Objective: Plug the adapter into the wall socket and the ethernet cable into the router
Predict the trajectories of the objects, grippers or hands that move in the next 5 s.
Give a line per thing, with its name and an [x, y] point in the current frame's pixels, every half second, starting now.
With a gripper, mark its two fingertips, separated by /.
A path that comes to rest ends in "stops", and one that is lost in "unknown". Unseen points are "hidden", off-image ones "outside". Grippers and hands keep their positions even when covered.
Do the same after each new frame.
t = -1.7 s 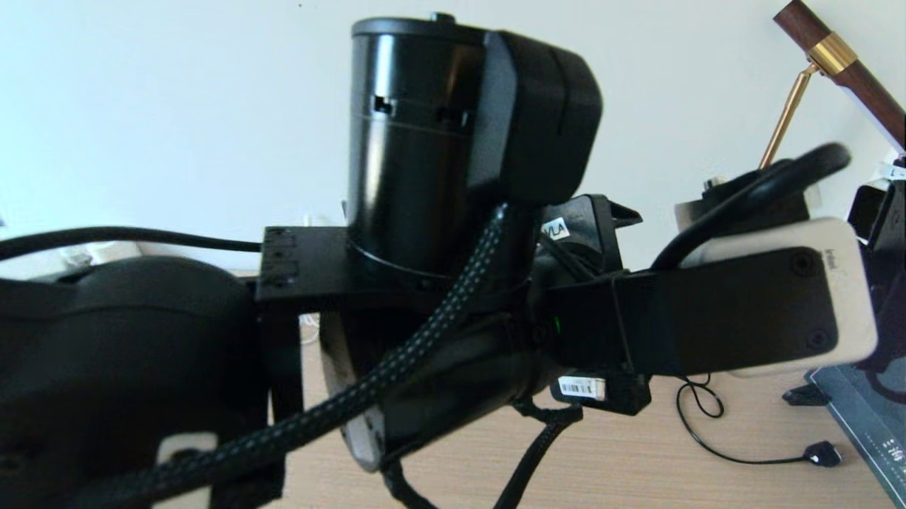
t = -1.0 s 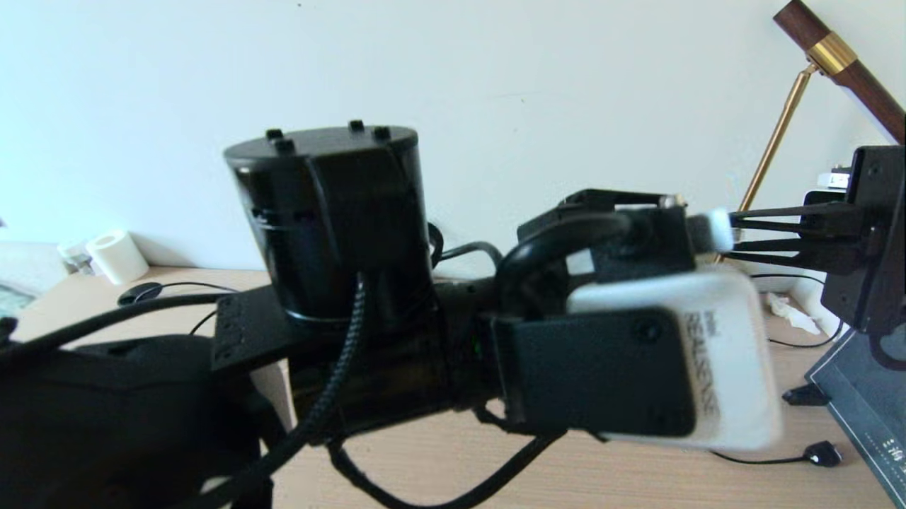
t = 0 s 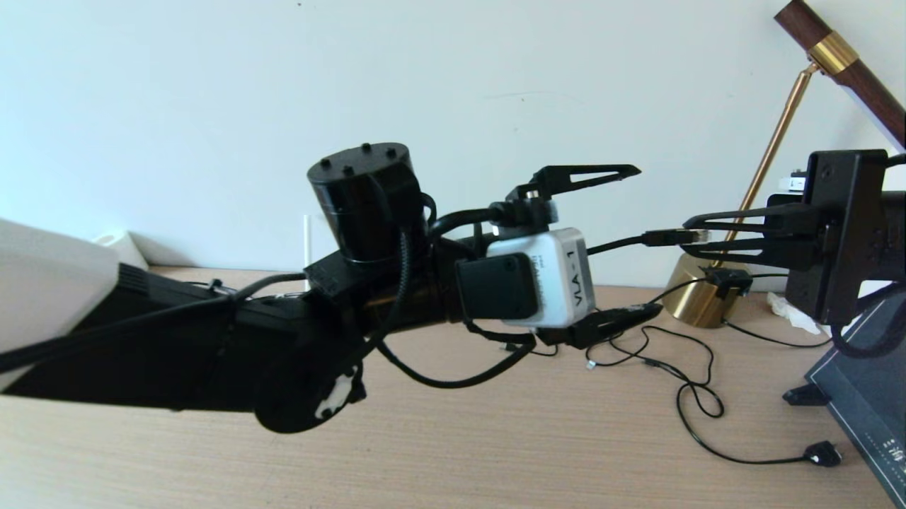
black ethernet cable: [460, 287] [460, 288] [460, 289] [460, 290] [457, 293] [454, 296] [425, 297] [303, 307] [276, 353] [250, 359] [239, 361]
left gripper: [640, 171]/[662, 305] [644, 177]/[665, 307] [649, 184]/[668, 308] [653, 191]/[671, 309] [658, 219]/[668, 293] [664, 247]/[666, 277] [650, 245]/[651, 260] [470, 234]/[474, 245] [405, 280]/[409, 288] [372, 323]/[377, 332] [360, 352]/[366, 361]
right gripper: [682, 225]/[681, 246] [678, 227]/[677, 248] [674, 230]/[672, 250] [670, 232]/[668, 252] [670, 227]/[669, 262] [671, 222]/[669, 271] [695, 221]/[687, 300] outside outside outside outside

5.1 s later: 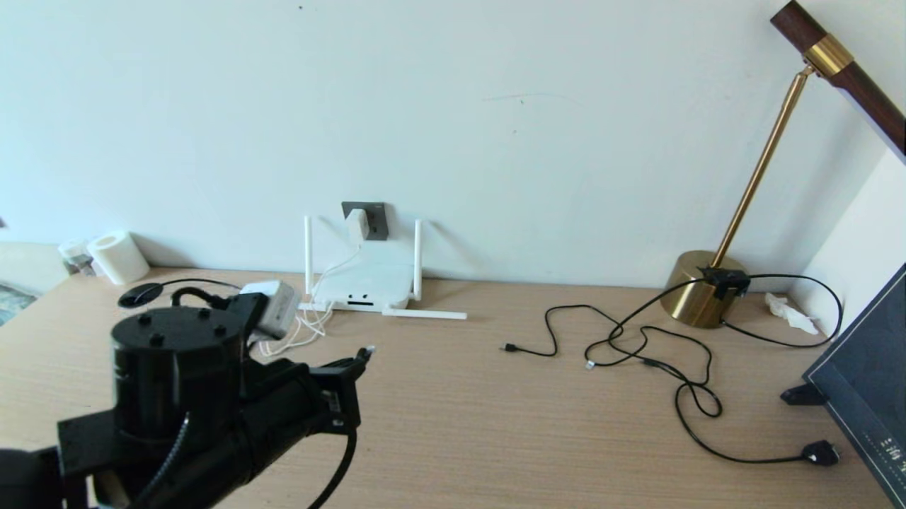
black ethernet cable: [238, 361] [238, 361] [230, 357] [221, 354] [224, 353] [227, 350] [229, 348] [229, 346] stops
left gripper: [360, 358]/[365, 366] [362, 358]/[369, 366] [347, 356]/[355, 362] [330, 354]/[340, 357] [331, 351]/[341, 353] [335, 343]/[345, 346] [335, 339]/[345, 342] [333, 333]/[343, 336] [321, 320]/[330, 324] stops

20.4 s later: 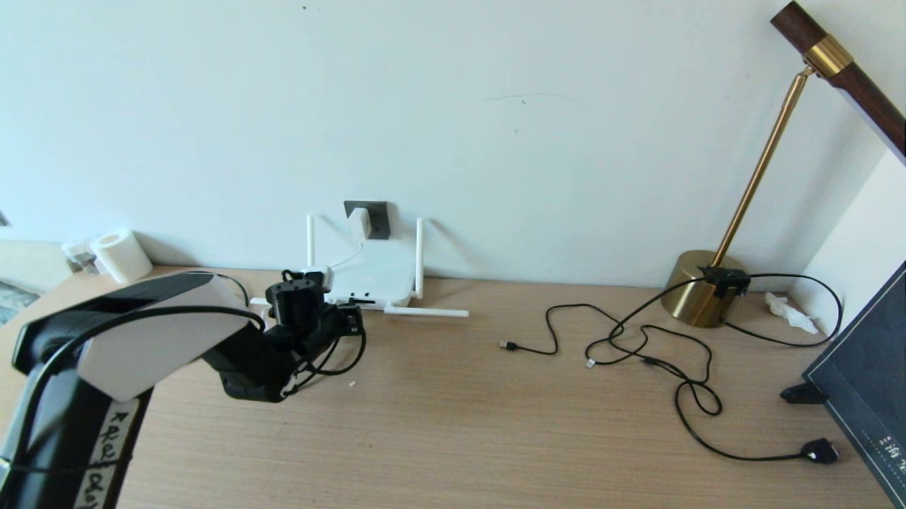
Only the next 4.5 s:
left gripper: [348, 303]/[357, 305] [348, 303]/[357, 305] [350, 301]/[362, 304] [331, 301]/[373, 305] [323, 304]/[375, 307] [341, 268]/[355, 272] [235, 216]/[244, 226] outside outside outside

